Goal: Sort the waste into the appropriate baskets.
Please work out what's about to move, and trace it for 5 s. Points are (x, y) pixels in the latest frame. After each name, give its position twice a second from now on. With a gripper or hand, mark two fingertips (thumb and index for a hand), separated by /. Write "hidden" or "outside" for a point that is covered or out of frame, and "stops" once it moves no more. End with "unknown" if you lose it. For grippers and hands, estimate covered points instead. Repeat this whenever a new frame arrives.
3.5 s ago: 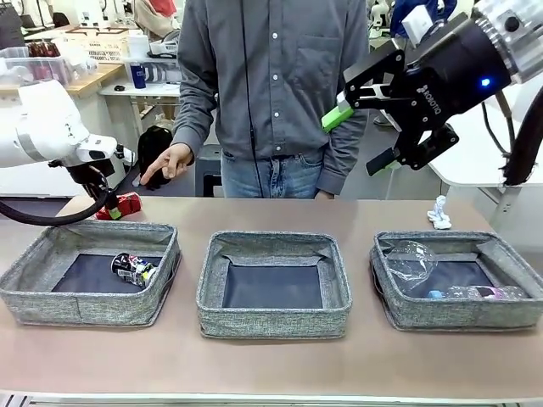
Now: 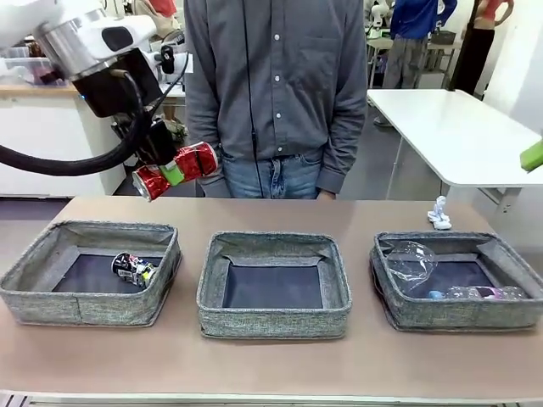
crushed red soda can: (175, 171) (191, 149) (195, 146) (197, 145) (204, 136) (223, 106) (250, 61) (265, 38) stops
robot's left gripper: (176, 180)/(165, 176) (199, 153)/(182, 159) (202, 151)/(184, 157) (206, 148)/(187, 155) (208, 135)/(188, 144) (245, 108)/(219, 115) (271, 59)/(243, 62) (288, 42)/(260, 47) stops

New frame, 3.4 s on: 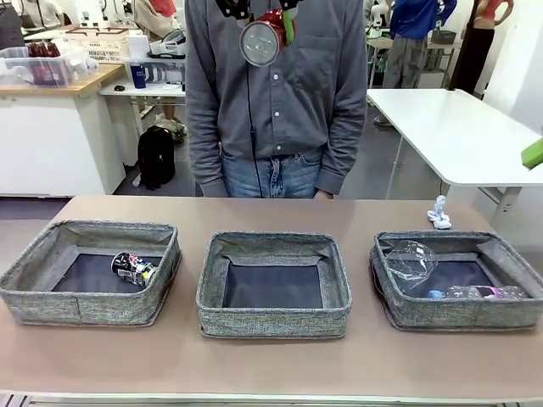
crushed red soda can: (265, 37) (265, 39) (265, 40) (265, 40) (265, 40) (265, 40) (251, 52) (182, 110) (113, 168) (75, 208) (84, 220)
robot's left gripper: (288, 41)/(259, 46) (288, 44)/(260, 49) (288, 43)/(260, 48) (288, 43)/(260, 48) (288, 43)/(260, 48) (288, 43)/(260, 48) (287, 44)/(260, 49) (198, 105)/(172, 105) (99, 201)/(72, 205) (91, 205)/(63, 211) (117, 234)/(95, 234)

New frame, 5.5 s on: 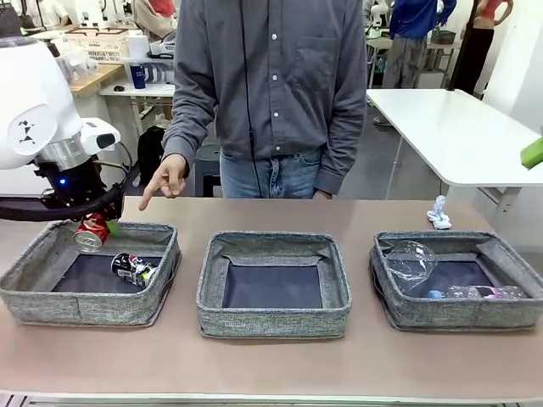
crushed red soda can: (92, 231) (77, 252) (64, 269) stops
hand on the left: (176, 194)/(141, 209) (186, 189)/(161, 201) (194, 186)/(177, 195) outside outside outside outside outside outside outside outside
hand on the right: outside outside outside outside (298, 207)/(303, 217) (300, 208)/(305, 218) (308, 209)/(313, 219) (311, 197)/(314, 206) (358, 177)/(377, 182) (389, 176)/(419, 185) (389, 180)/(419, 192)
robot's left gripper: (115, 229)/(84, 229) (115, 230)/(77, 230) (114, 223)/(69, 223) (137, 203)/(96, 210) (161, 147)/(148, 180) (135, 119)/(143, 167) stops
robot's right gripper: outside/(532, 162) outside/(532, 162) outside/(532, 162) outside/(532, 162) (539, 163)/(491, 116) (428, 154)/(411, 101) (430, 156)/(412, 103) (430, 157)/(412, 104) (431, 157)/(412, 104) (431, 157)/(413, 104) (463, 177)/(422, 154)

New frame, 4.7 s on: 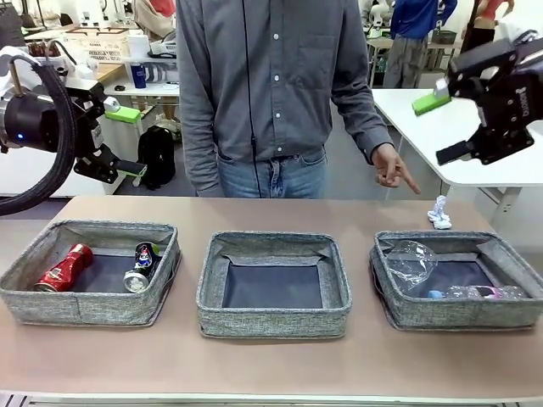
robot's right gripper: (435, 158)/(413, 109) (501, 183)/(452, 174) outside/(499, 169) outside/(505, 163) (488, 179)/(455, 176) (473, 182)/(443, 179) (465, 204)/(437, 200) (461, 209)/(435, 206) (452, 210)/(428, 207) (445, 205)/(429, 202) (438, 207)/(435, 207)

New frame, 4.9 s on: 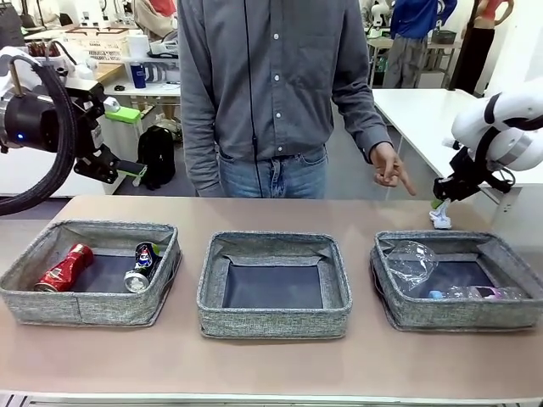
crumpled white tissue: (440, 215) (442, 216) (461, 196) (480, 175) (488, 168) (439, 143) (357, 100) (320, 70) (324, 38) stops
hand on the right: (387, 180)/(414, 194) (388, 180)/(416, 193) (363, 183)/(379, 194) (338, 187)/(342, 195) (316, 201)/(318, 210) outside outside outside outside (318, 209)/(322, 218) (306, 177)/(308, 183)
robot's right gripper: (439, 207)/(434, 206) (437, 205)/(437, 205) (456, 179)/(455, 179) (490, 157)/(489, 157) (489, 159)/(489, 159) (454, 129)/(453, 129) (355, 88)/(354, 88) (319, 65)/(319, 65) (323, 36)/(323, 36) (321, 40)/(321, 40) (321, 40)/(321, 40)

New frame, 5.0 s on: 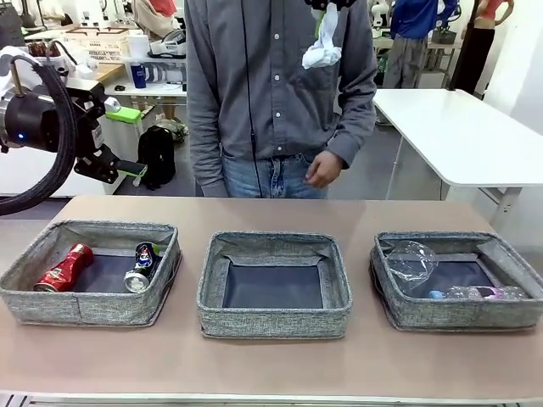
crumpled white tissue: (322, 41) (322, 41) (322, 41) (319, 45) (316, 50) (284, 132) (281, 230) (285, 254) (284, 265) (282, 277) (281, 287)
hand on the right: (306, 177)/(308, 183) (286, 116)/(280, 125) (272, 153)/(291, 175) (272, 157)/(293, 183) (272, 162)/(294, 192) (271, 163)/(293, 193) outside outside outside outside outside
robot's right gripper: (321, 40)/(321, 40) (321, 40)/(321, 40) (321, 40)/(321, 40) (321, 40)/(321, 40) (316, 46)/(316, 46) (279, 123)/(279, 123) (274, 228)/(273, 228) (281, 242)/(277, 242) (293, 235)/(276, 235) (309, 221)/(271, 222) (312, 208)/(271, 198)

